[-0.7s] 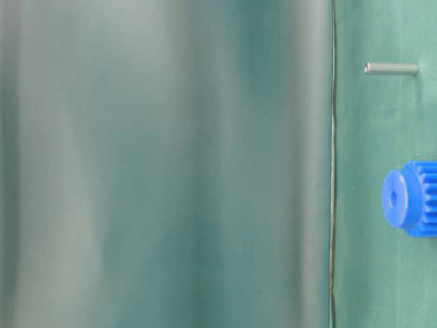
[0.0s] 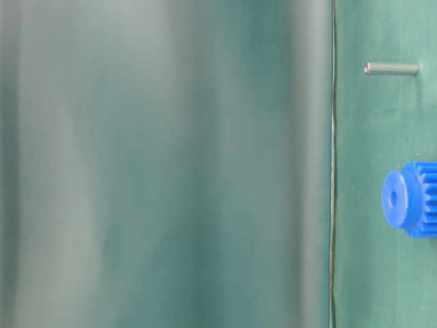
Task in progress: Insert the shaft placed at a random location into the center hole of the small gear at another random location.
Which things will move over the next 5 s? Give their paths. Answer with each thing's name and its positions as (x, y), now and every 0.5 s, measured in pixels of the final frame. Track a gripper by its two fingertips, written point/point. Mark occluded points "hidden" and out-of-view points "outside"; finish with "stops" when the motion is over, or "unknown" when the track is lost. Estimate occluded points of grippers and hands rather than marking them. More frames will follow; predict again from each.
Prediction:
silver metal shaft: (391, 68) (391, 68) (391, 68) (391, 68) (389, 68) (340, 62) (341, 109) (343, 157) (344, 189) (345, 197) (379, 198)
black robot gripper: outside outside (383, 80)/(363, 74) (378, 81)/(370, 79) (373, 81)/(367, 80) (323, 75)/(320, 74) (323, 123)/(320, 121) (323, 171)/(320, 168) (324, 204)/(321, 201) (326, 212)/(322, 210) (359, 214)/(355, 210)

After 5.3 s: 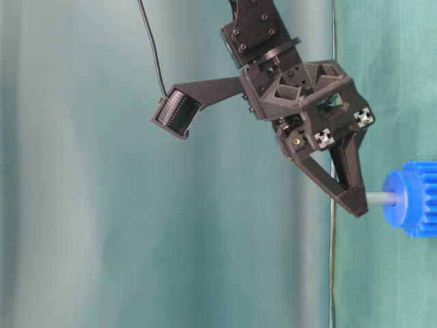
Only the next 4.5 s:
silver metal shaft: (379, 198) (374, 201) (375, 200) (390, 200) (406, 199) (411, 199) stops
black robot gripper: (360, 214)/(356, 210) (355, 218)/(350, 214) (356, 217)/(350, 213) (373, 217)/(360, 209) (390, 216)/(370, 205) (386, 219)/(363, 205) (364, 201)/(341, 189) (357, 166)/(334, 158) (350, 146)/(329, 141) (350, 146)/(328, 141)

